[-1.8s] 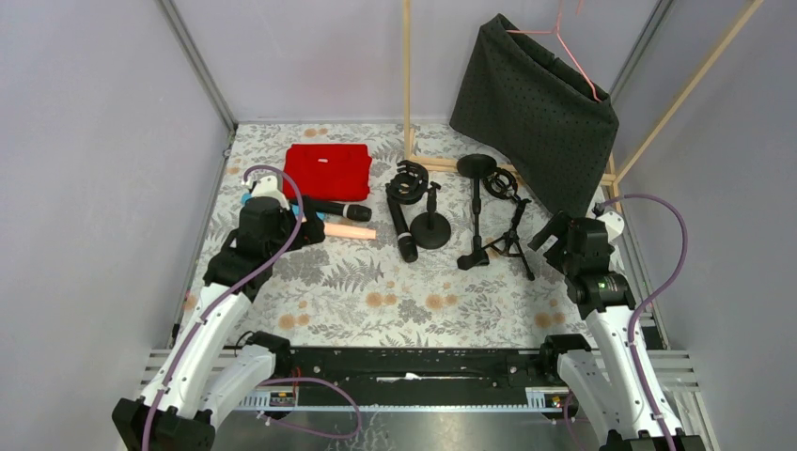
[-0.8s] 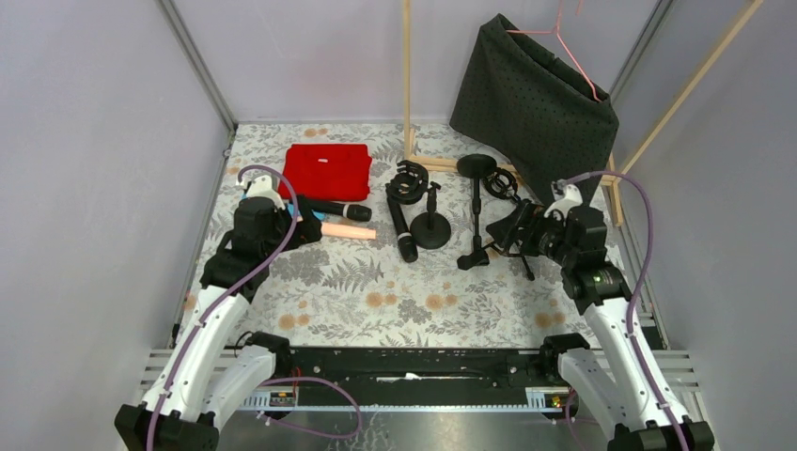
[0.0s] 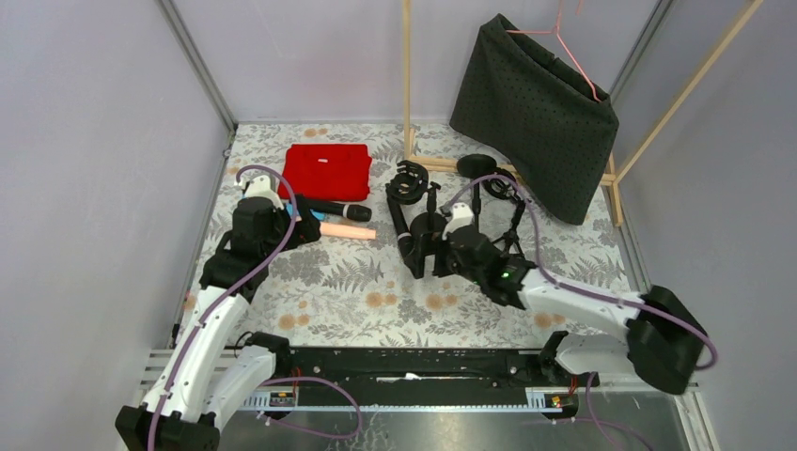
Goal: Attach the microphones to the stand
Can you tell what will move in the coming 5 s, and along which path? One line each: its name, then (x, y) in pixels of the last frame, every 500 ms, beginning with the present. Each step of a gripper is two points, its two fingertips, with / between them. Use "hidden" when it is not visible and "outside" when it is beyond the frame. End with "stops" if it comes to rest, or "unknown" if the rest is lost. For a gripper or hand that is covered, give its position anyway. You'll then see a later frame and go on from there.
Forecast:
black microphone with white band: (402, 232) (402, 232) (402, 232) (402, 232) (402, 232) (402, 251) (409, 262) (415, 270) (416, 279) stops
robot's left gripper: (282, 230)/(317, 221) (281, 230)/(316, 220) (280, 231)/(315, 220) (279, 231)/(314, 221) (279, 231)/(314, 221) (284, 232)/(317, 221) (323, 223)/(358, 235) (359, 228)/(376, 269) (415, 273)/(409, 315) (415, 271)/(410, 302) (416, 275)/(412, 297)
robot's right gripper: (406, 259)/(436, 252) (397, 254)/(427, 249) (395, 247)/(422, 246) (396, 245)/(417, 246) (398, 245)/(414, 245) (409, 275)/(425, 272) (428, 293)/(444, 290) (426, 289)/(442, 285) (428, 297)/(444, 292) (426, 301)/(441, 296) (424, 305)/(439, 300)

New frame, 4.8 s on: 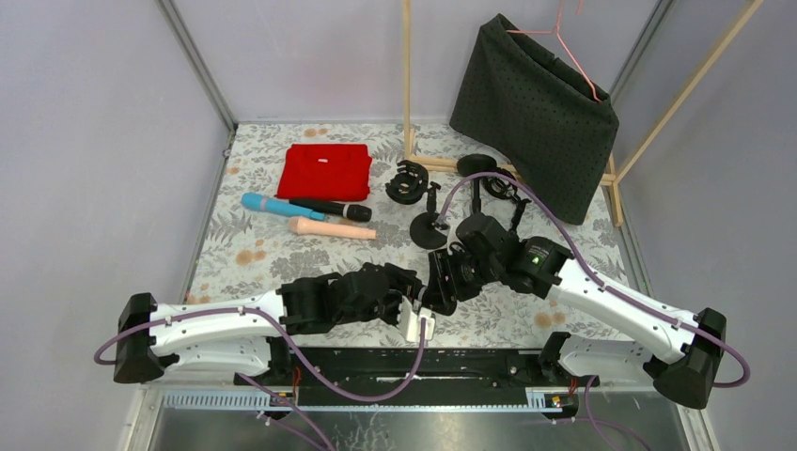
black microphone with white band: (417, 284) (419, 287) (421, 290) (426, 280) (425, 269) (420, 267) (420, 267) (420, 267) (442, 258) (461, 222) (465, 164)
robot's left gripper: (416, 273)/(412, 299) (415, 280)/(413, 295) (416, 281)/(414, 296) (420, 277)/(423, 293) (421, 266)/(431, 277) (419, 264)/(430, 272) (414, 262)/(426, 269) (407, 257)/(433, 273) (395, 257)/(428, 275) (344, 258)/(381, 266) (317, 237)/(355, 237)
robot's right gripper: (424, 304)/(439, 299) (423, 304)/(438, 298) (422, 303)/(440, 297) (432, 261)/(460, 252) (445, 237)/(470, 231) (414, 237)/(437, 230) (405, 244)/(422, 237) (405, 247)/(417, 241) (428, 236)/(445, 233) (452, 200)/(472, 198) (451, 151)/(475, 147)

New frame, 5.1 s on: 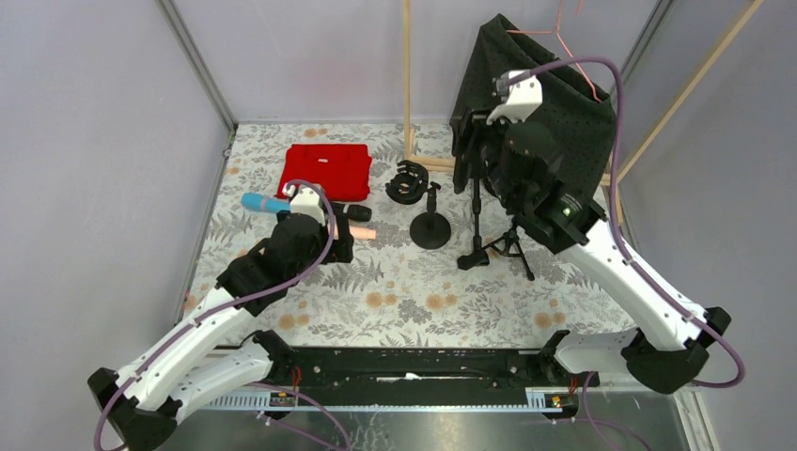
black microphone with white band: (466, 147) (424, 126) (411, 123) (408, 127) (408, 134) (408, 139) (407, 141) (406, 146) (407, 151) stops
robot's right gripper: (455, 119)/(479, 117) (409, 104)/(431, 99) (399, 101)/(420, 96) (396, 111)/(416, 108) (396, 118)/(416, 114) (397, 121)/(416, 118) (394, 123)/(413, 120) (395, 129)/(414, 126) (396, 137)/(414, 134) (396, 139)/(416, 135) (392, 139)/(423, 132)

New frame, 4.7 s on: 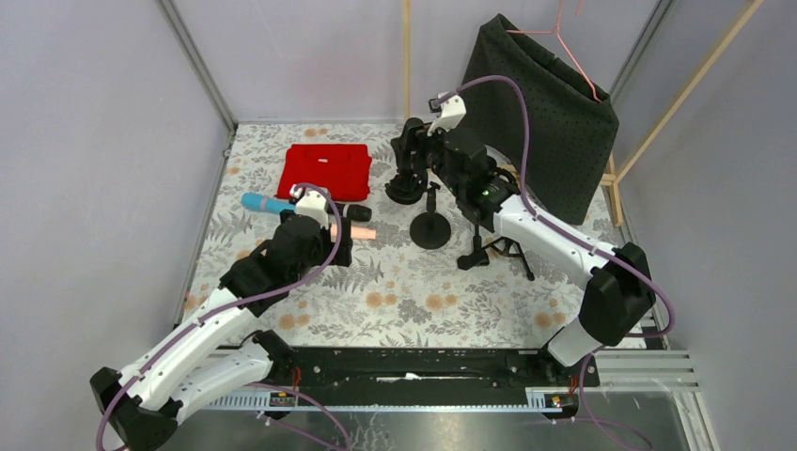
tall black round-base mic stand: (476, 207) (476, 207) (476, 207) (476, 207) (476, 207) (476, 207) (476, 207) (476, 207) (473, 207) (476, 217) (483, 225)
black tripod stand with shock mount: (509, 224) (509, 224) (509, 224) (509, 224) (509, 224) (509, 224) (509, 224) (509, 224) (509, 224) (512, 232) (514, 242)
robot's right gripper: (393, 140)/(420, 134) (394, 137)/(428, 129) (403, 129)/(440, 120) (431, 138)/(471, 132) (484, 182)/(520, 184) (484, 201)/(514, 204) (470, 197)/(493, 198) (468, 204)/(487, 204) (469, 208)/(480, 208) (472, 214)/(480, 214) (478, 228)/(487, 229)

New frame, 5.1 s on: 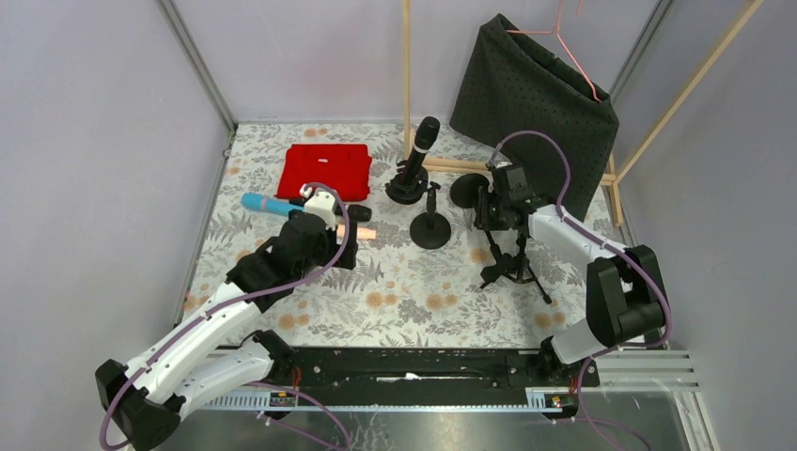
tall black round-base mic stand: (484, 227) (488, 219) (499, 223) (499, 256) (474, 282) (451, 294) (448, 295) stops
robot's left gripper: (319, 238)/(356, 245) (319, 238)/(356, 245) (319, 238)/(356, 245) (311, 230)/(348, 237) (368, 258)/(399, 278) (394, 298)/(419, 331) (392, 291)/(414, 322) (406, 276)/(424, 306) (422, 279)/(430, 303) (427, 284)/(430, 290) (429, 283)/(432, 289)
robot's right gripper: (477, 223)/(485, 223) (478, 211)/(487, 210) (490, 220)/(499, 219) (488, 255)/(496, 255) (460, 288)/(468, 286) (439, 297)/(446, 292) (437, 299)/(443, 294) (434, 304)/(441, 298) (434, 308)/(440, 303) (434, 308)/(441, 303) (435, 305)/(445, 297)

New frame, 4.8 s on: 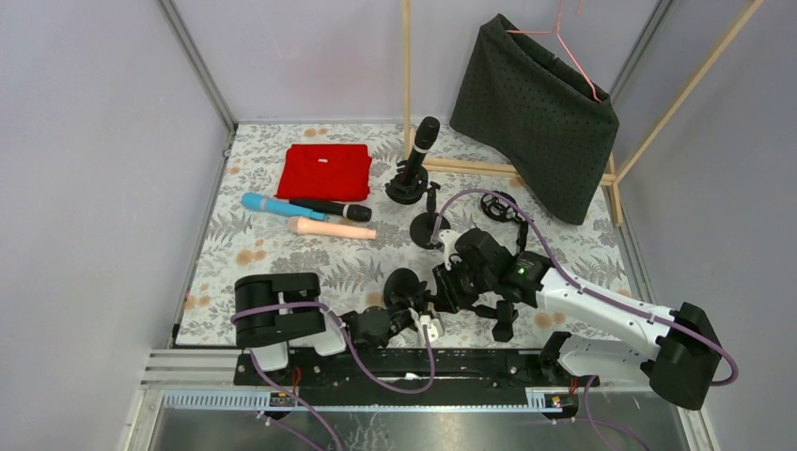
tall black round-base mic stand: (446, 301) (447, 298) (441, 291) (439, 293) (429, 289) (425, 287) (426, 287) (428, 288) (429, 290) (439, 273) (442, 263)
robot's left gripper: (428, 283)/(431, 289) (429, 283)/(432, 289) (428, 282)/(431, 287) (432, 290)/(435, 296) (425, 296)/(429, 302) (425, 290)/(429, 296) (427, 292)/(430, 298) (429, 294)/(433, 302) (424, 278)/(441, 311) (398, 264)/(423, 288) (371, 271)/(404, 279)
robot's right gripper: (436, 307)/(442, 302) (432, 281)/(450, 269) (456, 227)/(481, 218) (515, 216)/(546, 206) (485, 257)/(503, 237) (442, 285)/(454, 267) (426, 276)/(434, 260) (423, 267)/(424, 267) (425, 270)/(425, 269) (435, 254)/(436, 253) (436, 242)/(437, 241)

